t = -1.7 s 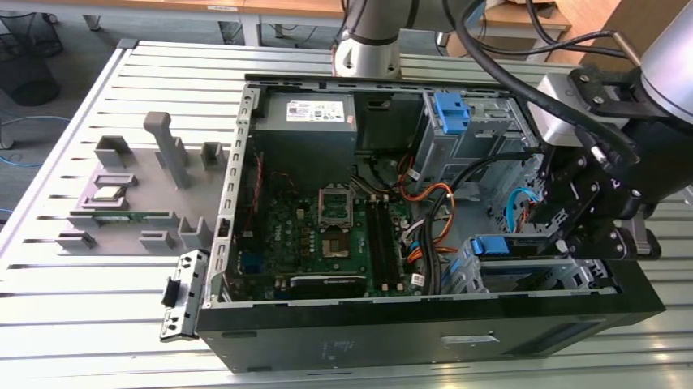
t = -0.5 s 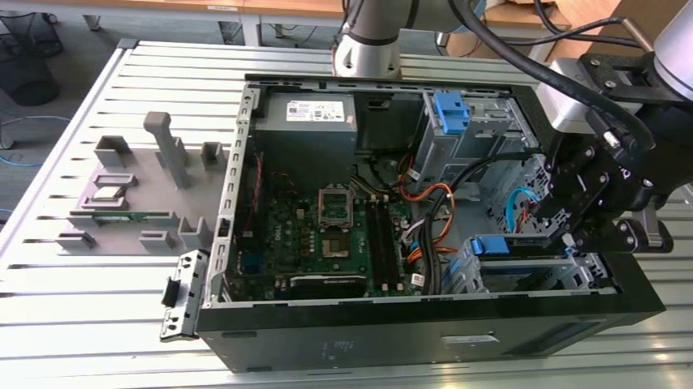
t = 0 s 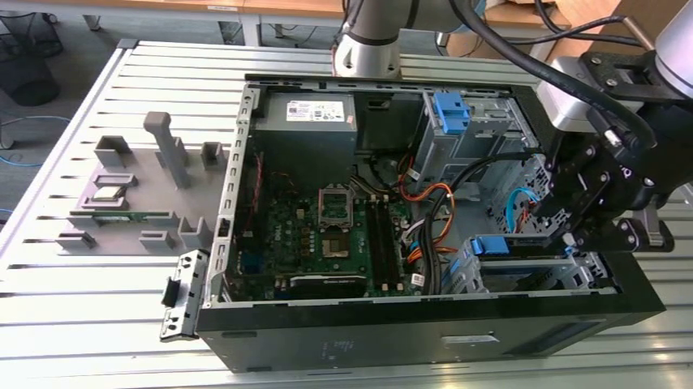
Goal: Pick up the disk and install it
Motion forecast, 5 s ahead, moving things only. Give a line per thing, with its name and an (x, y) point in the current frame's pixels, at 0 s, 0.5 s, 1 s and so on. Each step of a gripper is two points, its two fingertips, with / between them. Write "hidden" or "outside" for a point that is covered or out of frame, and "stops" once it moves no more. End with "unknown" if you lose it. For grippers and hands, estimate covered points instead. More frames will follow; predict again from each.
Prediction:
gripper: (547, 213)/(558, 242) (547, 212)/(559, 241) (548, 212)/(560, 241) (549, 211)/(560, 240) (549, 210)/(560, 239) (550, 208)/(561, 236) (552, 205)/(563, 233) (554, 202)/(565, 230) (557, 200)/(569, 227) stops

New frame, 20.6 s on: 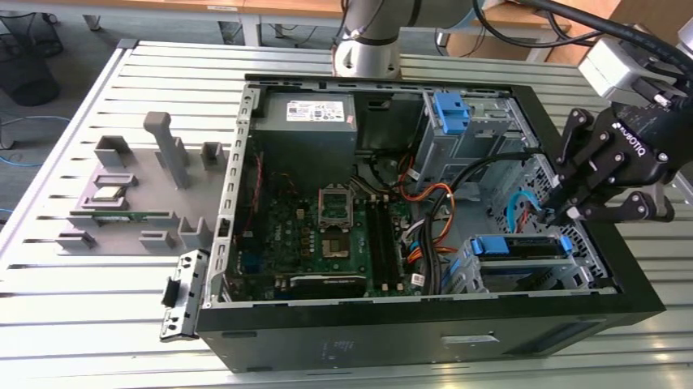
gripper: (551, 205)/(559, 222) (554, 211)/(556, 216) (554, 211)/(556, 216) (553, 212)/(555, 217) (552, 216)/(554, 220) (552, 218)/(554, 223) (552, 220)/(555, 225) (545, 221)/(548, 225) stops

